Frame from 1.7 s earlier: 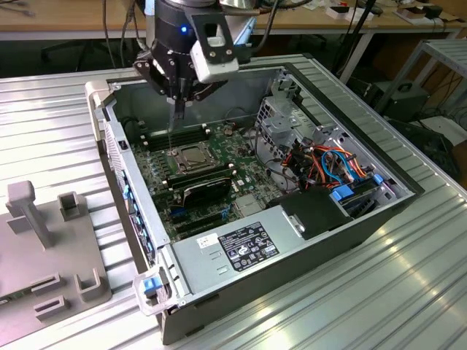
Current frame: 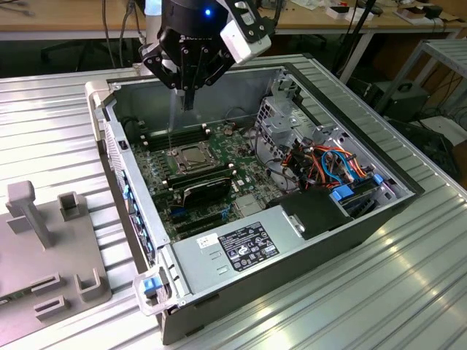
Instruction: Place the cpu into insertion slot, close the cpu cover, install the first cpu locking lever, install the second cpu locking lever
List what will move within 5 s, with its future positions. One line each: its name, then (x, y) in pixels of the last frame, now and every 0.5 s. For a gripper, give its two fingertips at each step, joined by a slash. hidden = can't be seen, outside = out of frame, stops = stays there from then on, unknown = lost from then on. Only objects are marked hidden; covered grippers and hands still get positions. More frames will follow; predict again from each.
gripper: (188, 112)/(187, 112) (188, 112)/(187, 112) (187, 118)/(186, 118) (184, 122)/(183, 122) (177, 123)/(176, 123) (173, 124)/(173, 124) (172, 127)/(171, 127) (171, 132)/(171, 132) stops

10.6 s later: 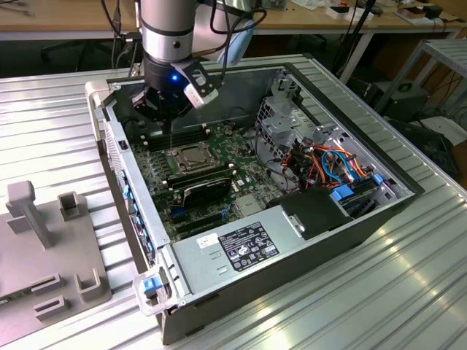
metal cpu locking lever: (171, 137) (179, 138) (182, 139) (182, 139) (182, 139) (182, 139) (182, 139) (182, 139) (183, 139) stops
gripper: (168, 135)/(168, 135) (173, 134)/(173, 134) (173, 135)/(173, 135) (176, 137)/(176, 137) (180, 137)/(179, 137) (181, 137)/(181, 137) (181, 137)/(181, 137) (181, 137)/(181, 137) (183, 137)/(182, 138) (186, 138)/(186, 138) (189, 139)/(188, 139)

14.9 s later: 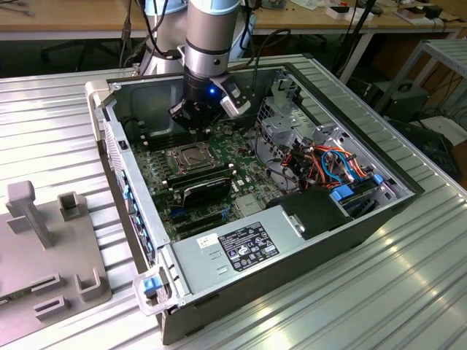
gripper: (198, 142)/(197, 142) (199, 142)/(199, 142) (200, 139)/(200, 139) (202, 142)/(202, 142) (204, 146)/(204, 146) (206, 146)/(205, 146) (208, 149)/(207, 149) (211, 155)/(211, 155) (215, 157)/(215, 157) (217, 161)/(217, 161) (218, 162)/(217, 162)

